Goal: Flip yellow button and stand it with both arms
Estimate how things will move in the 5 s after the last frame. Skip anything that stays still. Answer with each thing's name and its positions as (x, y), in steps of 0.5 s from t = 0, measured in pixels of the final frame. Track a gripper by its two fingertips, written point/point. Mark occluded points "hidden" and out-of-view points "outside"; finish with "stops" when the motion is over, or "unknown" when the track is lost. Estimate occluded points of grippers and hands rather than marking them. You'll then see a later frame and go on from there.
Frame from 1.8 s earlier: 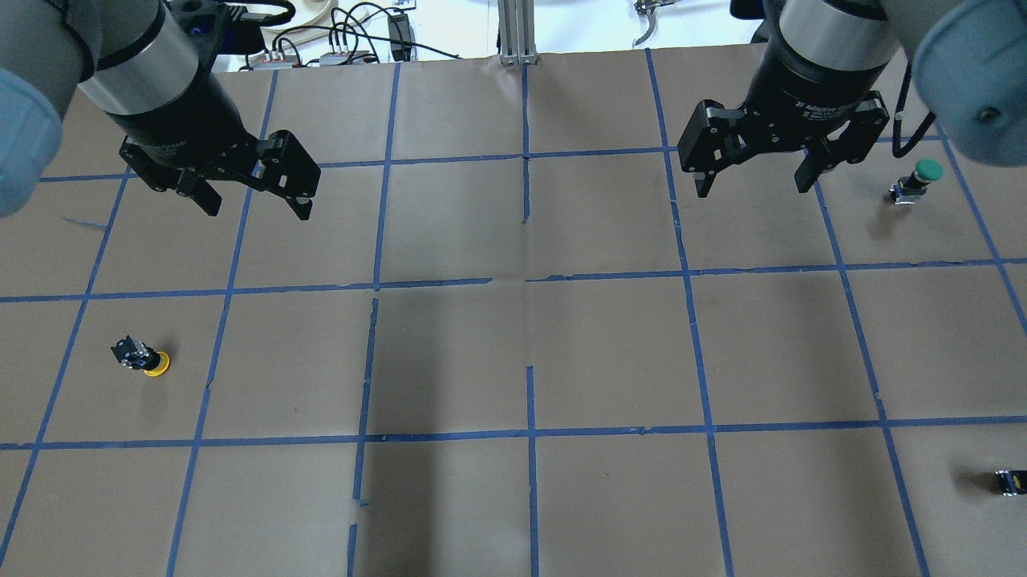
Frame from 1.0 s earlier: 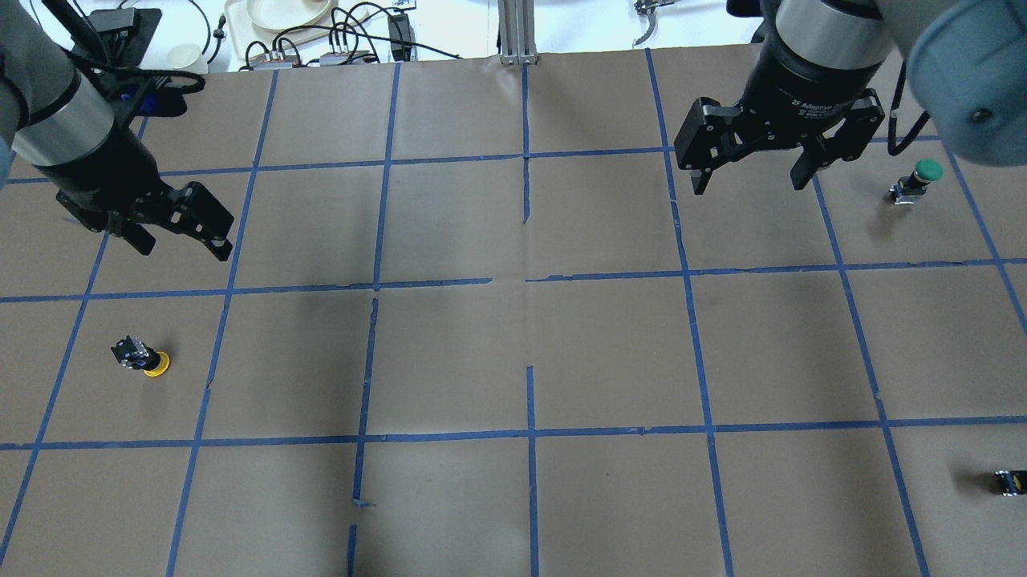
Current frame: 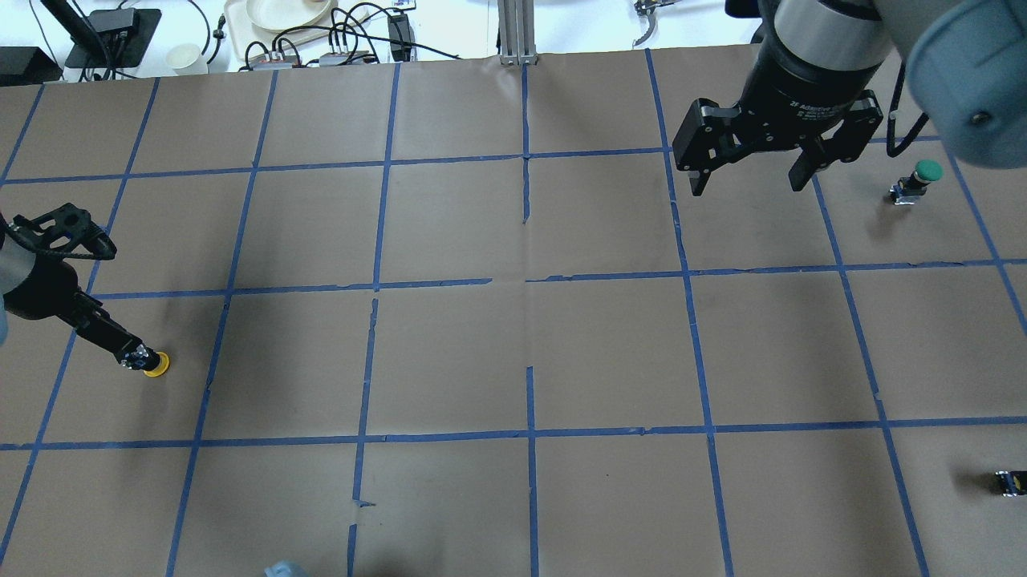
yellow push button: (141, 357) (141, 357) (141, 357) (141, 347) (160, 336) (246, 320) (368, 281) (471, 238) (528, 211) (546, 205) (564, 199)
robot's left gripper: (97, 308)/(135, 341) (107, 325)/(134, 362) (121, 335)/(140, 366) (126, 340)/(138, 362) (137, 321)/(148, 337) (223, 313)/(233, 319) (359, 285)/(362, 278) (473, 238)/(473, 221) (517, 221)/(513, 199) (555, 210)/(550, 187) (559, 213)/(554, 189)
robot's right gripper: (701, 188)/(792, 184) (701, 188)/(793, 184) (700, 188)/(792, 184) (700, 188)/(791, 184) (700, 188)/(792, 184) (717, 171)/(811, 170) (697, 151)/(786, 170) (676, 142)/(749, 201) (688, 105)/(737, 197) (632, 107)/(664, 202) (599, 139)/(632, 232)

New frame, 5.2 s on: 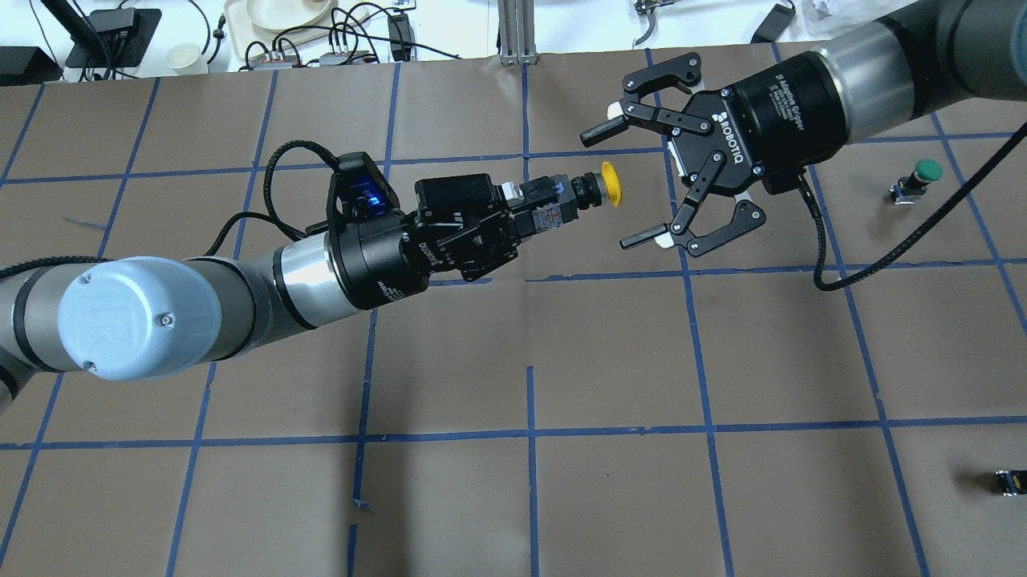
yellow push button: (573, 196) (576, 198) (579, 200) (587, 203) (607, 213) (653, 236) (750, 266) (845, 291) (915, 294) (985, 296) (998, 298)
robot's left gripper: (559, 212)/(555, 189) (561, 214)/(556, 190) (565, 217)/(561, 194) (567, 219)/(563, 196) (561, 255)/(555, 214) (520, 274)/(516, 227) (413, 314)/(422, 290) (330, 321)/(362, 324) (257, 262)/(310, 270) (267, 226)/(337, 233) (298, 219)/(375, 219)
robot's right gripper: (582, 148)/(618, 242) (574, 154)/(611, 247) (574, 158)/(608, 245) (572, 180)/(594, 233) (580, 197)/(596, 232) (638, 225)/(660, 256) (748, 295)/(779, 304) (823, 281)/(847, 270) (905, 273)/(915, 252) (993, 311)/(990, 285) (1013, 316)/(1000, 291)

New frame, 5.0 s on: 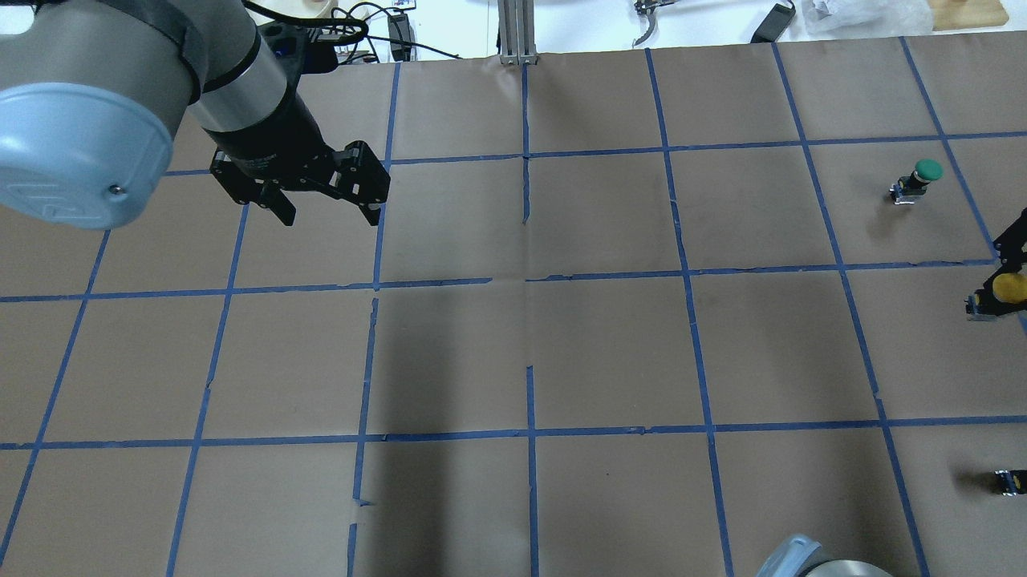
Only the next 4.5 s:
yellow push button: (998, 297) (994, 309) (976, 324) stops
robot's left gripper: (294, 219)/(372, 219) (309, 209)/(388, 207) (310, 207)/(388, 205) (306, 204)/(384, 201) (305, 202)/(383, 199) (289, 190)/(369, 189) (267, 188)/(347, 194) (264, 187)/(344, 193) (263, 192)/(343, 195) (262, 195)/(343, 197)
robot's right gripper: (1012, 316)/(1000, 291) (1011, 325)/(999, 301) (990, 338)/(978, 314) (1005, 348)/(985, 296) outside outside (865, 193)/(903, 132) (750, 203)/(827, 164) (711, 202)/(806, 199) (711, 200)/(807, 202)

